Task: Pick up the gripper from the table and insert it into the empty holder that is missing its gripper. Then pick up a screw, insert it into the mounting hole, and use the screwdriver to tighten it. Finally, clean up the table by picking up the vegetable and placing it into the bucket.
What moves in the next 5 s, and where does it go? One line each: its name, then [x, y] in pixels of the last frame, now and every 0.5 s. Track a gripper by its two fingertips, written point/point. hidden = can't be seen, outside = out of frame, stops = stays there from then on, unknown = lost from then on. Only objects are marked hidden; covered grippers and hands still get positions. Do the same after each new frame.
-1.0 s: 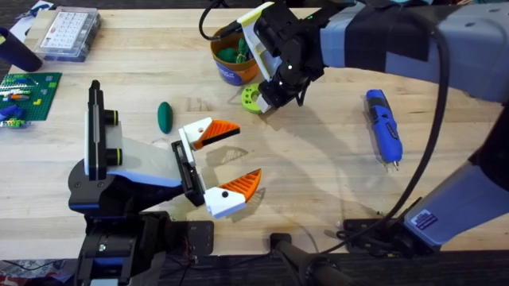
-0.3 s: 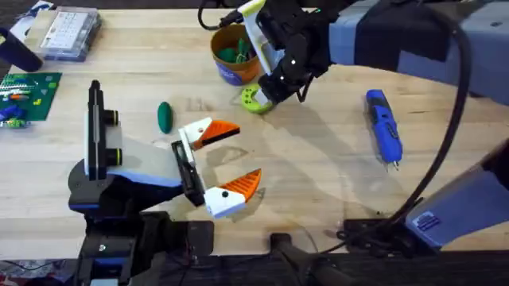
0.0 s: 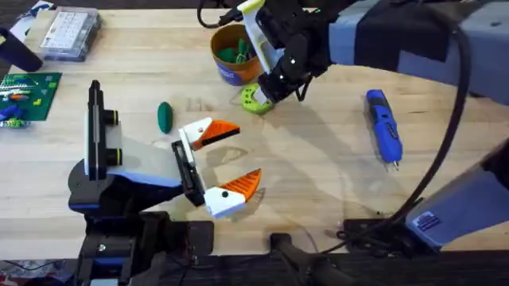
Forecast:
robot's right gripper: [266, 98]/[273, 93] [263, 96]/[270, 91] [263, 98]/[270, 93] [267, 95]/[267, 95] [267, 95]/[267, 95] [268, 72]/[268, 72] [270, 61]/[270, 61] [249, 59]/[249, 59] [214, 80]/[214, 80] [201, 105]/[201, 105] [200, 114]/[200, 114]

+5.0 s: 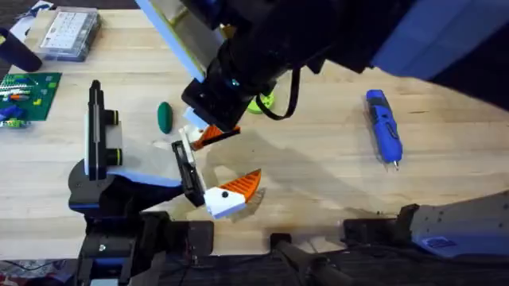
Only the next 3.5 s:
robot's right gripper: [200, 114]/[200, 114] [197, 118]/[197, 118] [198, 122]/[198, 122] [198, 122]/[198, 122] [198, 123]/[198, 123] [197, 125]/[197, 125] [195, 126]/[195, 126] [189, 137]/[209, 113]

